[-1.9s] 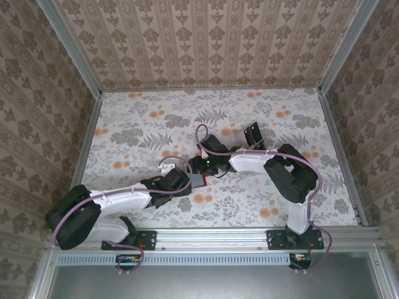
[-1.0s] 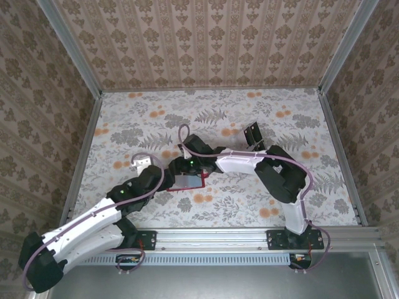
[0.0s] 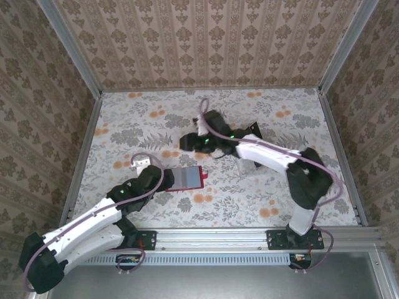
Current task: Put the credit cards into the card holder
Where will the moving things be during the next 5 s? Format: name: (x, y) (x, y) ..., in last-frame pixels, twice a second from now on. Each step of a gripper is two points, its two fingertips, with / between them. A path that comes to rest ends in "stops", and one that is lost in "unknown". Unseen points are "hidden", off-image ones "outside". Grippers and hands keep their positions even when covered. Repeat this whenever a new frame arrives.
pale pink credit card: hidden hidden hidden (240, 140) (240, 140) hidden hidden hidden (190, 175) stops
robot's right gripper: (180, 146)/(189, 147) (232, 136)/(241, 136) (240, 139)/(247, 138) (240, 140)/(245, 139) (241, 138)/(243, 138) (241, 138)/(241, 138) (236, 125)/(236, 125) (200, 166)/(200, 166) (192, 173)/(193, 173) (197, 175)/(198, 175) (197, 175)/(198, 175)

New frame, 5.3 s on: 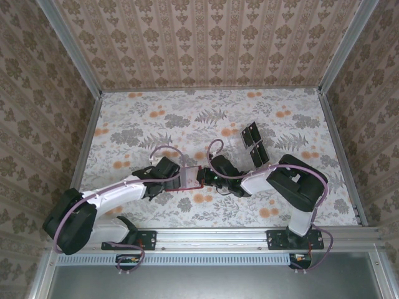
pale pink credit card: (192, 178) (190, 174) (188, 170) (186, 169) (185, 171) (184, 173) (183, 175) (182, 177) stops
robot's right gripper: (198, 175)/(198, 175) (197, 175)/(198, 175) (195, 169)/(195, 169) (191, 167)/(192, 167) (190, 170)/(190, 170) (189, 173)/(189, 173) (190, 176)/(190, 176) (189, 177)/(189, 177) (187, 177)/(187, 177) stops

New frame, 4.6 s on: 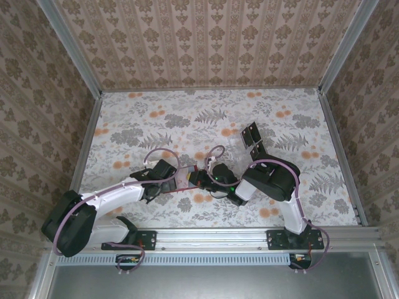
red card holder: (180, 179) (180, 179) (179, 179) (179, 179) (178, 180) (178, 180) (181, 179) (184, 178) (187, 177) stops
robot's left gripper: (147, 186)/(168, 182) (147, 186)/(168, 182) (143, 185)/(165, 179) (135, 184)/(156, 176) (134, 190)/(154, 180) (134, 191)/(155, 182) (135, 191)/(155, 182) (135, 189)/(156, 180) (136, 186)/(157, 177) (142, 186)/(164, 179) (144, 187)/(165, 181)
robot's right gripper: (187, 177)/(187, 177) (184, 177)/(184, 178) (178, 176)/(182, 177) (184, 173)/(188, 174) (185, 177)/(186, 177) (179, 178)/(180, 178) (175, 179)/(175, 179) (178, 179)/(183, 178) (191, 176)/(194, 176) (190, 177)/(191, 177) (189, 179)/(189, 179)

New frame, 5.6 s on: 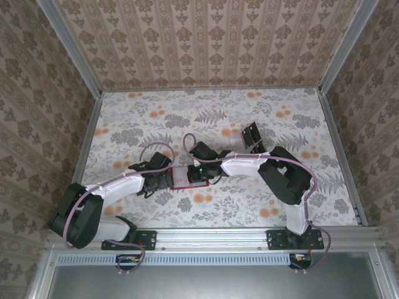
robot's left gripper: (144, 187)/(166, 181) (145, 187)/(166, 181) (146, 177)/(167, 170) (162, 169)/(181, 164) (167, 170)/(186, 164) (170, 168)/(188, 163) (173, 167)/(190, 161) (173, 166)/(190, 161) (170, 165)/(188, 159) (167, 170)/(186, 166) (169, 168)/(188, 164)
robot's right gripper: (190, 179)/(190, 178) (185, 177)/(185, 177) (189, 169)/(193, 169) (203, 177)/(203, 177) (202, 176)/(202, 176) (202, 175)/(203, 175) (208, 162)/(218, 162) (216, 170)/(216, 170) stops

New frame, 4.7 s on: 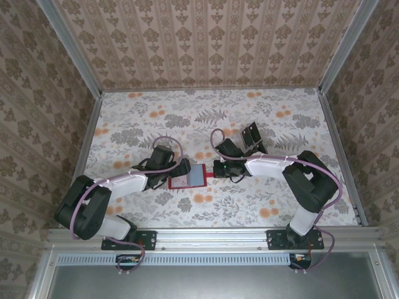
red card holder: (188, 176) (189, 175) (194, 174) (196, 174) stops
robot's left gripper: (167, 170)/(186, 165) (171, 164)/(190, 160) (186, 164)/(203, 159) (192, 169)/(209, 164) (172, 161)/(192, 156) (166, 177)/(187, 175) (172, 179)/(193, 181) (175, 177)/(196, 182) (166, 162)/(187, 160) (170, 162)/(190, 162) (172, 164)/(192, 165)

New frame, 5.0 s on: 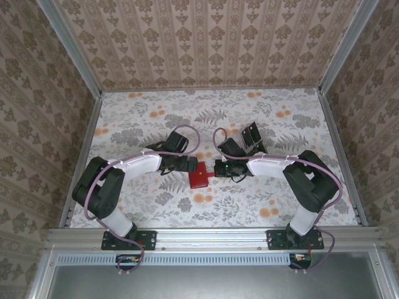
robot's right gripper: (217, 171)/(217, 171) (213, 168)/(218, 168) (213, 166)/(219, 165) (215, 169)/(218, 169) (216, 170)/(216, 170) (212, 168)/(212, 168) (205, 170)/(205, 170) (201, 172)/(202, 172) stops

